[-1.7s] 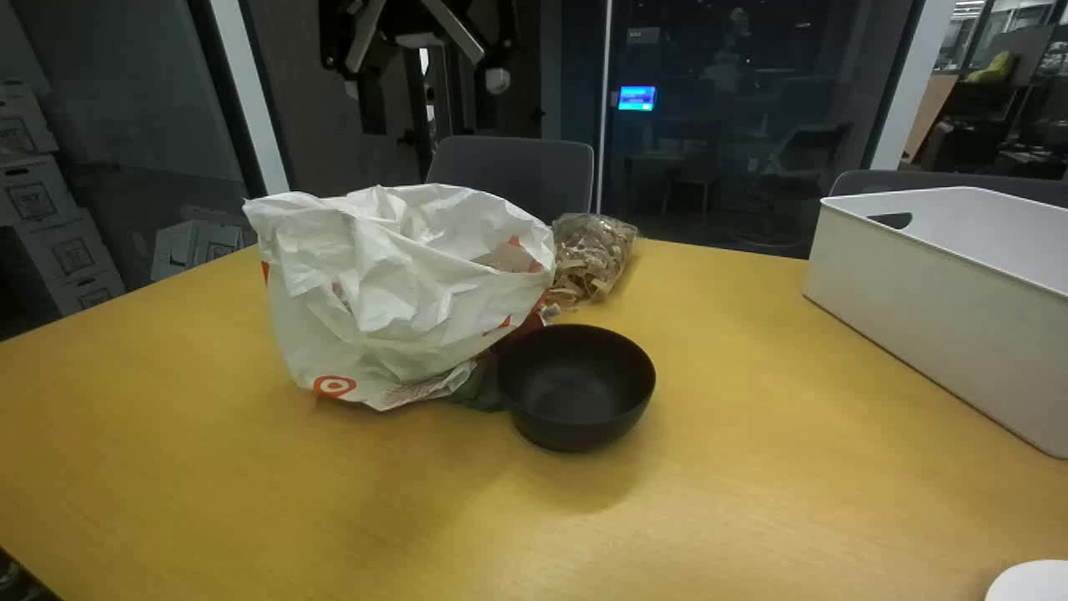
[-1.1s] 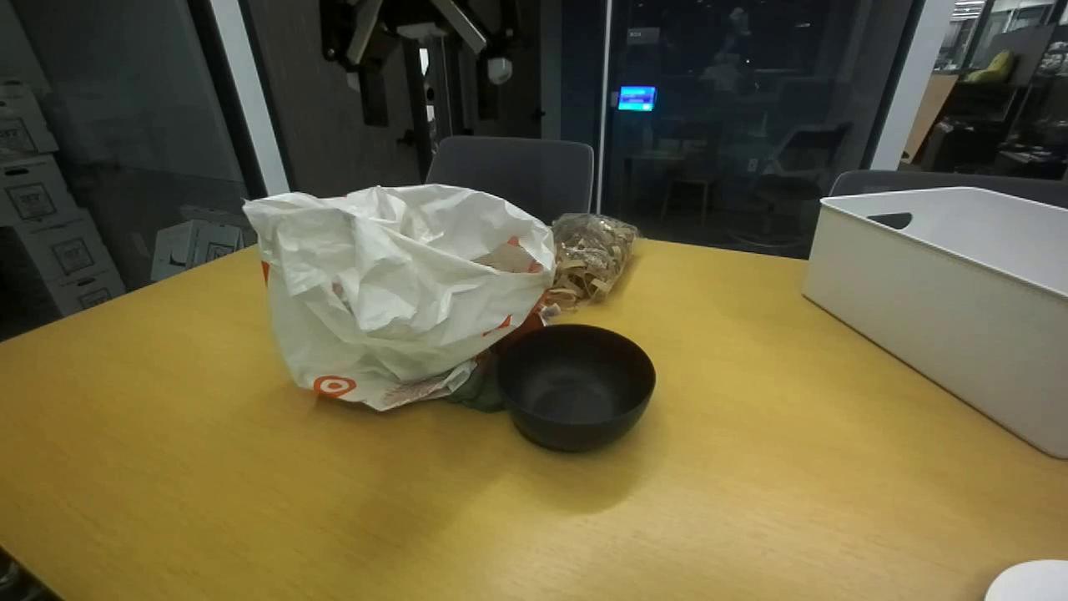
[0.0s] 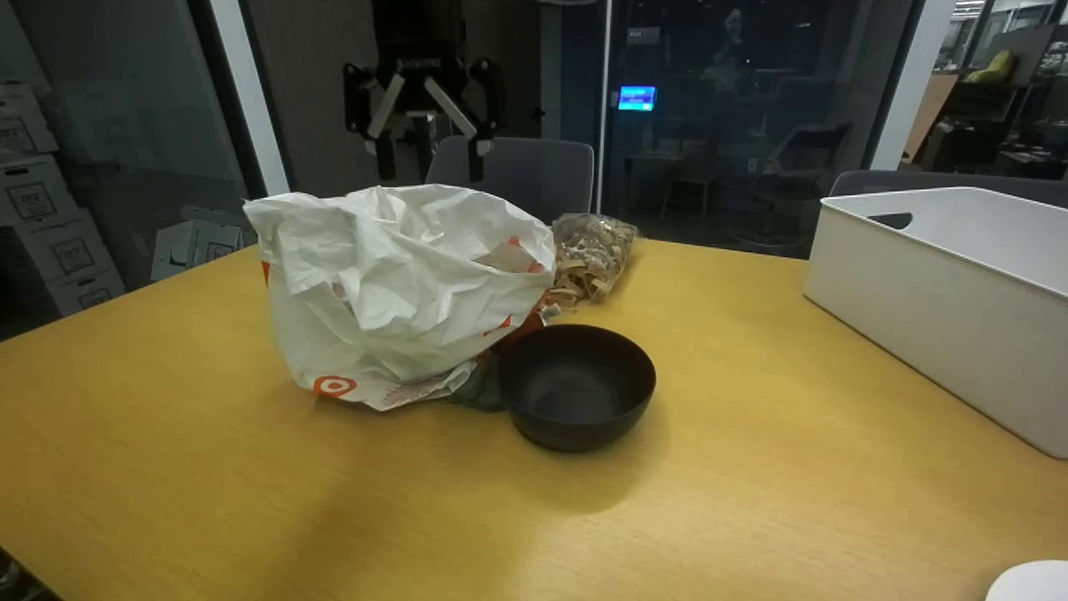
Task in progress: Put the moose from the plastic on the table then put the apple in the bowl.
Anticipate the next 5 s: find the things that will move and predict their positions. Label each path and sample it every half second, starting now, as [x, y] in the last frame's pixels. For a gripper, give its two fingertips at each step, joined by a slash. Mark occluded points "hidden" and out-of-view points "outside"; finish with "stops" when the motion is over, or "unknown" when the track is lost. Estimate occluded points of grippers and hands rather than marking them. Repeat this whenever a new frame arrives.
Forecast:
brown plush moose: hidden hidden hidden hidden hidden hidden [442, 267] [428, 217] [445, 141] [463, 96] [471, 106]
white plastic shopping bag: [395, 290] [397, 291] [399, 292] [401, 292] [403, 291] [404, 290] [405, 287] [404, 282] [407, 264] [394, 259] [381, 266]
gripper: [477, 183]/[395, 183] [457, 278]/[382, 264] [467, 314]/[401, 302] [483, 319]/[424, 312] [474, 324]/[436, 320] [470, 311]/[454, 309] [461, 316]/[446, 315] [446, 253]/[424, 251] [440, 147]/[413, 141] [460, 97]/[430, 88] [487, 109]/[448, 104]

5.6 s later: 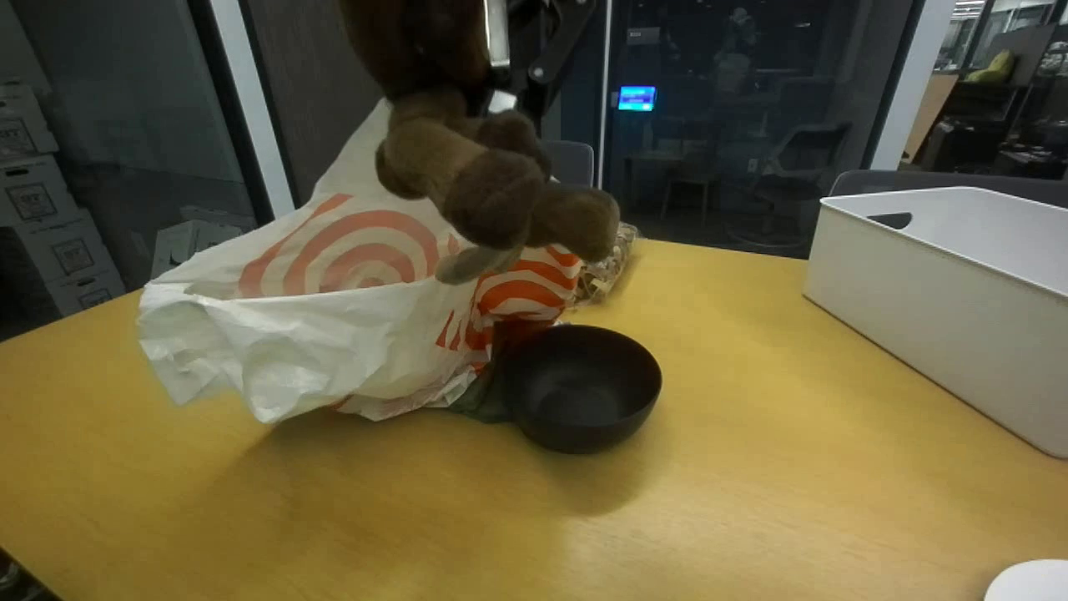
brown plush moose: [477, 142] [504, 233] [541, 318] [646, 363] [707, 472] [745, 548] stops
white plastic shopping bag: [370, 277] [373, 278] [377, 279] [387, 282] [392, 282] stops
gripper: [470, 163]/[422, 156] [463, 279]/[420, 273] [542, 334]/[511, 339] [651, 377]/[620, 390] [751, 432]/[677, 468] [762, 276]/[644, 329] [522, 80]/[455, 119] [405, 146]/[359, 129] [388, 242]/[332, 201] [348, 253]/[276, 195] [402, 303]/[327, 273]

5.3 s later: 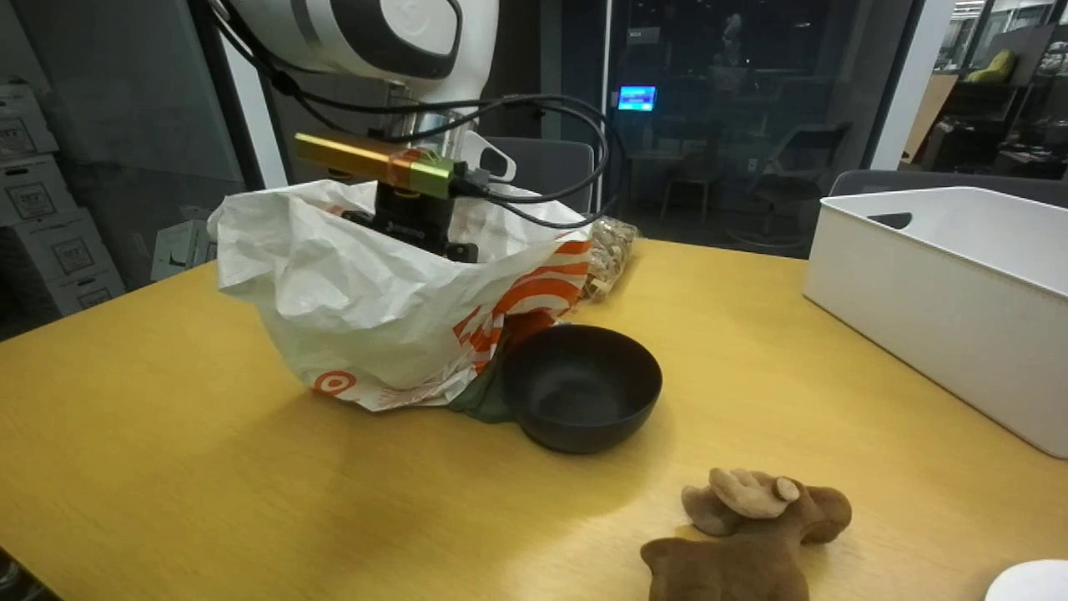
white plastic shopping bag: [395, 287] [407, 275] [411, 277] [415, 286] [428, 295] [442, 304] [449, 309] [439, 309] [444, 307] [451, 301] [441, 296]
black bowl: [581, 387] [581, 387] [581, 387] [582, 387] [606, 385] [630, 384] [647, 382] stops
red plush vegetable with green leaves: [509, 361] [509, 361] [509, 361] [510, 361] [527, 364] [545, 368] [557, 371] stops
gripper: [431, 337]/[360, 315] [474, 303]/[412, 290] [467, 308]/[406, 296] [454, 332]/[394, 319] [463, 338]/[404, 331] [481, 344]/[421, 346] [489, 339]/[426, 351] [487, 341]/[423, 351] [477, 341]/[417, 343] [472, 344]/[411, 335] [454, 357]/[395, 346]

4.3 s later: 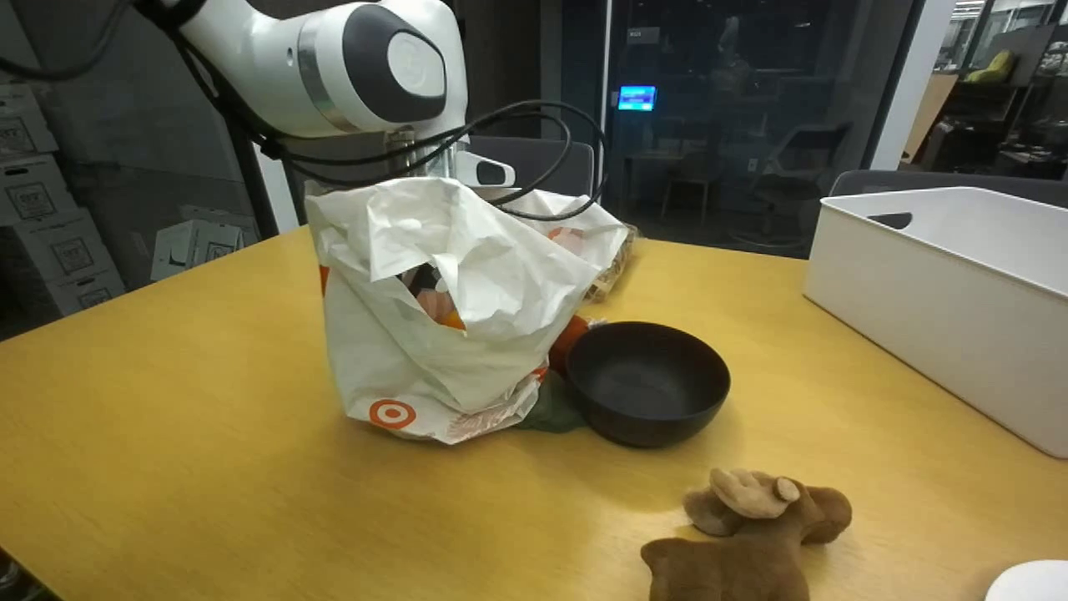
green apple: hidden hidden hidden hidden hidden [420, 311] [434, 253] [462, 208] [513, 203] [597, 221] [650, 291]
white plastic shopping bag: [454, 304] [448, 298] [435, 296] [434, 296] [438, 300] [453, 308] stops
gripper: [475, 344]/[415, 336] [461, 347]/[401, 335] [456, 361]/[397, 351] [448, 368]/[402, 360] [450, 372]/[399, 368] [468, 306]/[406, 310] [496, 244]/[424, 246] [529, 212]/[453, 195] [565, 205]/[508, 177] [656, 248]/[612, 205] [721, 303]/[700, 247]

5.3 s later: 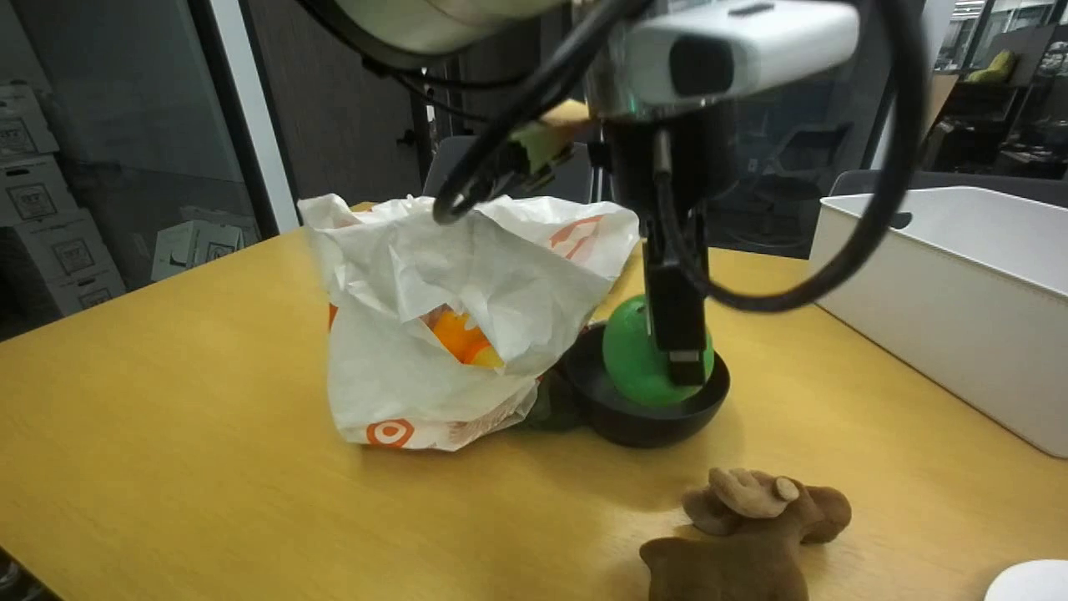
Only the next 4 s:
green apple: [657, 351] [615, 402] [591, 324] [599, 330] [661, 366] [669, 387] [659, 396] stops
white plastic shopping bag: [452, 311] [435, 314] [417, 305] [411, 309] [411, 309] [415, 304] [422, 300] stops
gripper: [690, 380]/[689, 328] [626, 437]/[659, 399] [588, 343]/[633, 321] [589, 342]/[637, 325] [611, 354]/[676, 336] [612, 332]/[666, 314] [605, 264]/[635, 246] [585, 147]/[579, 146] [576, 32]/[523, 60]

